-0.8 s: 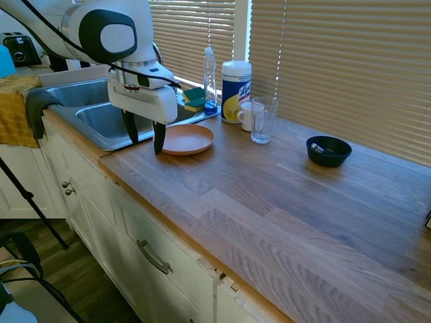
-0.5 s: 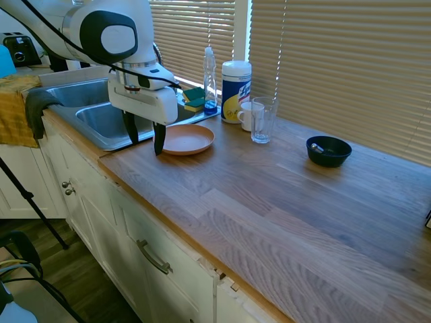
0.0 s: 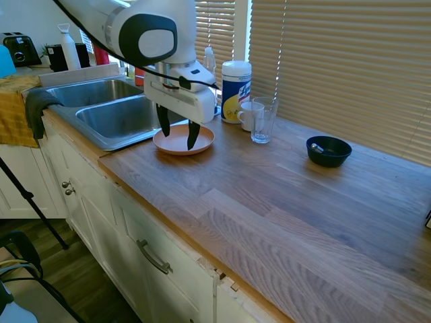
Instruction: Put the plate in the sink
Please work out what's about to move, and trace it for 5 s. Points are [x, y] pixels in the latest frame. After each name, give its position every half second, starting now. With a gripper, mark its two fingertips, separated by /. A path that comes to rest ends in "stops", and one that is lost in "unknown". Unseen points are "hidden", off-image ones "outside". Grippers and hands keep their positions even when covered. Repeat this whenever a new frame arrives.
orange plate: [184, 139] [184, 139] [184, 139] [183, 139] [181, 138] [180, 138] [178, 132] [168, 125] [150, 121] [133, 118] hidden
gripper: [192, 146]/[171, 134] [210, 150]/[191, 135] [210, 149]/[192, 133] [208, 152]/[192, 137] [203, 150]/[194, 141] [203, 150]/[198, 145] [199, 145]/[199, 145] [183, 121]/[183, 121] [154, 104]/[154, 104] [144, 106]/[144, 106] [141, 128]/[141, 128]

